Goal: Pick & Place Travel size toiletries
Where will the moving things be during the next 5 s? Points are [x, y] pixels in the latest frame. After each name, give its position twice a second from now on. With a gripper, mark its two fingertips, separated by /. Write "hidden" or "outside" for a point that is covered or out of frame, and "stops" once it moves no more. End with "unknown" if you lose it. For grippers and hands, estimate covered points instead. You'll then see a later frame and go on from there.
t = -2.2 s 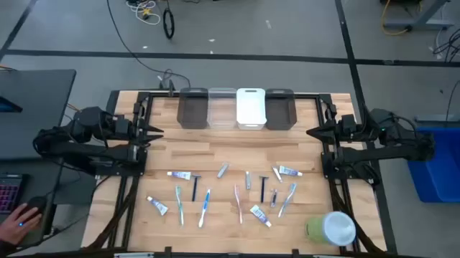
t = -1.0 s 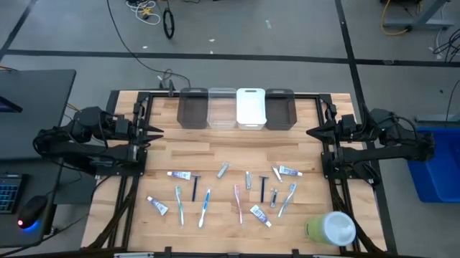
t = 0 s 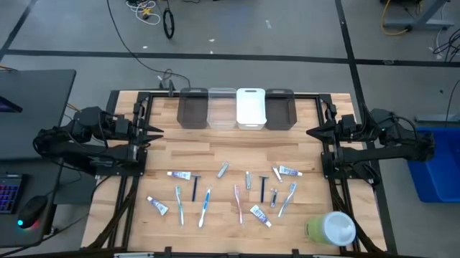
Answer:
robot's left gripper: [165, 132]/[164, 136] [165, 132]/[164, 136] [165, 132]/[164, 136] [165, 132]/[164, 136] [164, 131]/[164, 135] [162, 121]/[161, 125] [179, 134]/[179, 135] [190, 141]/[190, 141] [189, 147]/[189, 147] [190, 154]/[190, 154] [189, 157]/[189, 158]

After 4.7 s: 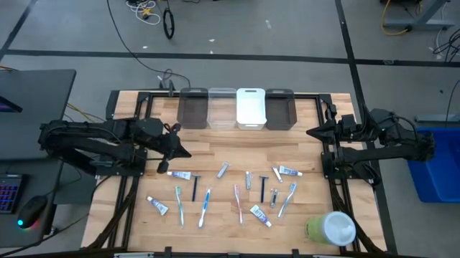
robot's left gripper: [191, 156]/[191, 157] [187, 156]/[187, 156] [182, 160]/[182, 160] [184, 164]/[183, 166] [183, 159]/[182, 169] [177, 165]/[176, 177] [176, 168]/[175, 179] [175, 168]/[174, 179] [175, 169]/[174, 177] [176, 172]/[176, 177] [178, 172]/[177, 176]

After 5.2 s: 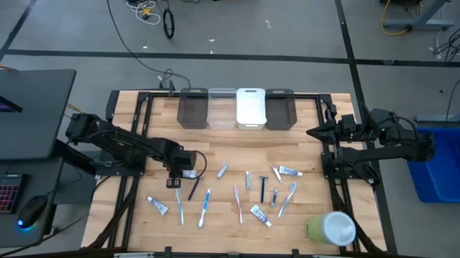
small toothpaste tube: [185, 173] [193, 168] [195, 164] [194, 136] [191, 112] [185, 98] [182, 90] [184, 81] [187, 86] [191, 94] [192, 98]
robot's left gripper: [182, 172]/[181, 175] [190, 167]/[190, 171] [193, 163]/[193, 167] [194, 135]/[195, 139] [187, 112]/[189, 115] [179, 97]/[182, 100] [179, 96]/[182, 99] [181, 87]/[184, 89] [186, 89]/[189, 91] [189, 100]/[192, 102] [188, 103]/[191, 105]

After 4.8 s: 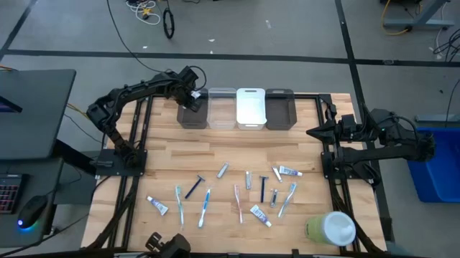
robot's left gripper: [188, 102]/[190, 104] [189, 104]/[192, 106] [189, 104]/[192, 107] [186, 102]/[193, 106] [187, 95]/[193, 100] [195, 112]/[197, 115] [201, 131]/[202, 132] [197, 146]/[197, 146] [189, 148]/[189, 148] [178, 150]/[178, 151] [175, 157]/[175, 157]

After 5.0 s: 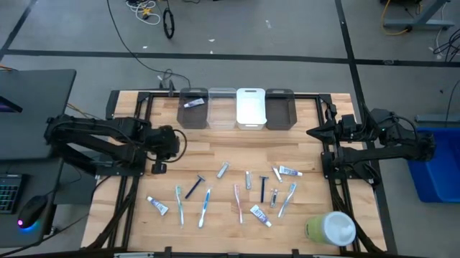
robot's left gripper: [175, 157]/[175, 157] [184, 165]/[184, 165] [180, 177]/[179, 178] [180, 176]/[177, 180] [173, 185]/[166, 195] [164, 197]/[157, 205] [158, 200]/[152, 208] [160, 201]/[153, 209] [159, 201]/[153, 209] [158, 203]/[154, 207] [159, 205]/[156, 210]

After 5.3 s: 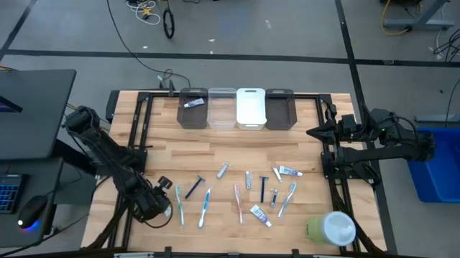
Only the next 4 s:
small toothpaste tube: [162, 208] [178, 187] [193, 164] [200, 135] [193, 108] [185, 91] [192, 101] [199, 115] [199, 115]
robot's left gripper: [164, 203]/[160, 207] [175, 190]/[172, 194] [195, 162]/[194, 167] [201, 133]/[202, 138] [194, 107]/[197, 111] [184, 93]/[187, 96] [187, 97]/[194, 100] [189, 100]/[196, 104] [202, 113]/[204, 116]

